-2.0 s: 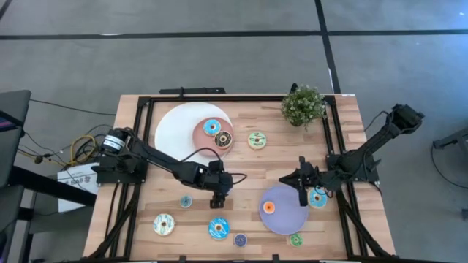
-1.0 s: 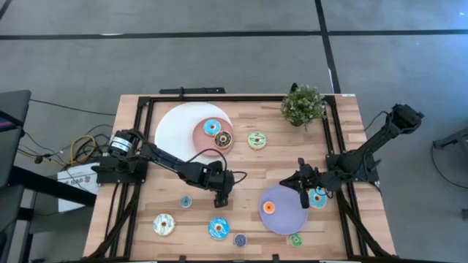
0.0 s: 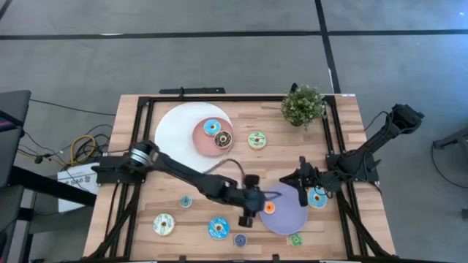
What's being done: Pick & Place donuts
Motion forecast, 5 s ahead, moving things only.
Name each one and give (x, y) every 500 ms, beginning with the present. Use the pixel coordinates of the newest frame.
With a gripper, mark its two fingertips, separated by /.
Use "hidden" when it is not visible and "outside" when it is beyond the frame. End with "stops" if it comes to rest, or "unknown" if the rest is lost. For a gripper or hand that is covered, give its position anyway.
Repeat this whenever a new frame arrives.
light green striped donut: (257, 140) (257, 140) (257, 140) (257, 140) (257, 140) (257, 140) (257, 140) (257, 140) (257, 140) (258, 140) (245, 139)
robot's left gripper: (265, 199)/(263, 209) (277, 209)/(275, 218) (274, 210)/(272, 221) (274, 205)/(272, 219) (252, 184)/(250, 199) (208, 174)/(211, 188) (195, 166)/(198, 179) stops
robot's right gripper: (279, 180)/(279, 180) (279, 179)/(279, 179) (279, 179)/(279, 179) (279, 179)/(279, 179) (279, 179)/(279, 179) (278, 177)/(278, 177) (250, 156)/(250, 156) (249, 146)/(253, 141) (249, 147)/(256, 139) (251, 149)/(256, 142) (244, 138)/(246, 136)

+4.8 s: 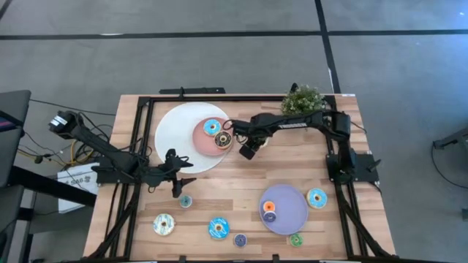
light green striped donut: (259, 140) (224, 137) hidden hidden hidden hidden hidden hidden (207, 140) stops
robot's left gripper: (194, 166)/(196, 179) (194, 169)/(195, 182) (189, 167)/(191, 180) (188, 167)/(191, 179) (188, 167)/(191, 179) (188, 167)/(191, 180) (188, 167)/(191, 180) (188, 167)/(191, 179) (188, 167)/(191, 180) (190, 169)/(193, 181) (195, 181)/(198, 195)
robot's right gripper: (254, 145)/(257, 142) (215, 136)/(217, 133) (201, 143)/(202, 139) (203, 146)/(204, 143) (201, 148)/(205, 141) (202, 150)/(206, 141) (207, 148)/(211, 140) (206, 145)/(210, 137) (218, 151)/(220, 144) (241, 173)/(241, 173) (268, 172)/(268, 172)

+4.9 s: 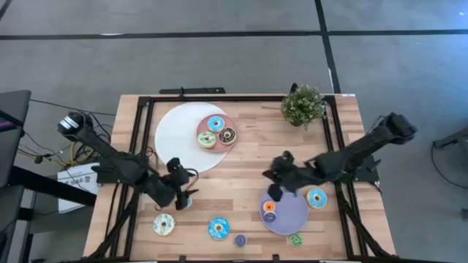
white donut with blue drizzle: (164, 224) (164, 224) (164, 224) (164, 224) (163, 224) (174, 209) (196, 164) (212, 128) (218, 122) stops
robot's left gripper: (196, 176)/(199, 190) (179, 197)/(185, 209) (155, 205)/(163, 217) (156, 211)/(163, 223) (157, 214)/(162, 223) (164, 214)/(167, 219) (198, 152)/(201, 157) (212, 116)/(214, 121) (218, 118)/(220, 122) stops
robot's right gripper: (262, 173)/(262, 173) (272, 177)/(272, 177) stops

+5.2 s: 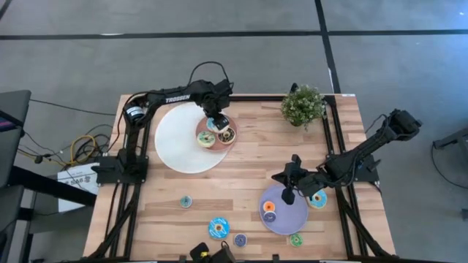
robot's left gripper: (215, 119)/(219, 124) (213, 117)/(219, 124) (211, 111)/(217, 119) (213, 131)/(216, 138) (205, 163)/(205, 163) (200, 165)/(200, 165) stops
robot's right gripper: (272, 177)/(272, 177) (272, 177)/(272, 177) (272, 177)/(272, 177) (272, 178)/(272, 178) (270, 176)/(270, 176) (288, 199)/(288, 199) (303, 232)/(308, 228) (294, 240)/(307, 231) (292, 243)/(305, 233) (294, 244)/(305, 236) (300, 236)/(307, 230)

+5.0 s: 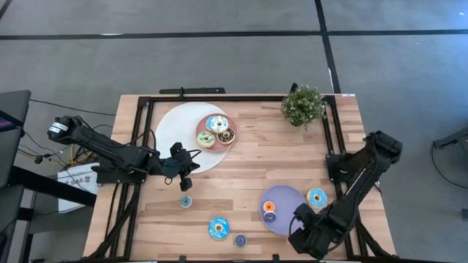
small green donut: hidden hidden hidden (297, 239) hidden hidden hidden hidden hidden (283, 198) (283, 198)
robot's left gripper: (200, 166)/(200, 166) (200, 166)/(200, 166) (200, 166)/(200, 166) (200, 166)/(200, 166) (200, 166)/(200, 166) (200, 166)/(200, 166) (200, 166)/(200, 166) (200, 166)/(200, 166) (199, 165)/(201, 170) (198, 162)/(201, 172) (185, 179)/(190, 187)
robot's right gripper: (300, 236)/(307, 230) (302, 249)/(312, 241) (298, 247)/(310, 238) (295, 245)/(307, 236) (298, 244)/(306, 238) (296, 219)/(301, 214) (280, 205)/(285, 198) (284, 204)/(292, 193) (280, 200)/(284, 186) (289, 176)/(293, 164) (288, 177)/(292, 166)

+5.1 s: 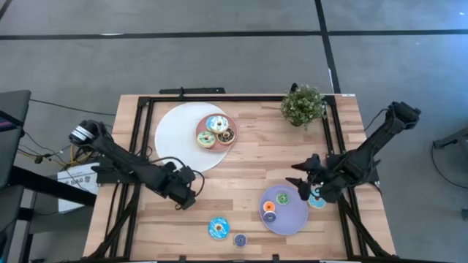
robot's left gripper: (184, 182)/(189, 190) (183, 184)/(189, 191) (186, 185)/(195, 196) (183, 197)/(192, 208) (183, 199)/(191, 208) (191, 194)/(198, 202) (248, 184)/(251, 195) (272, 191)/(273, 201) (274, 191)/(276, 204) (253, 176)/(253, 188) (215, 172)/(216, 174)
robot's right gripper: (286, 178)/(291, 167) (283, 177)/(289, 167) (283, 176)/(289, 166) (283, 177)/(289, 166) (283, 178)/(289, 167) (283, 178)/(289, 167) (283, 178)/(289, 167) (283, 178)/(289, 167) (283, 178)/(289, 167) (282, 176)/(289, 165) (279, 169)/(287, 160)

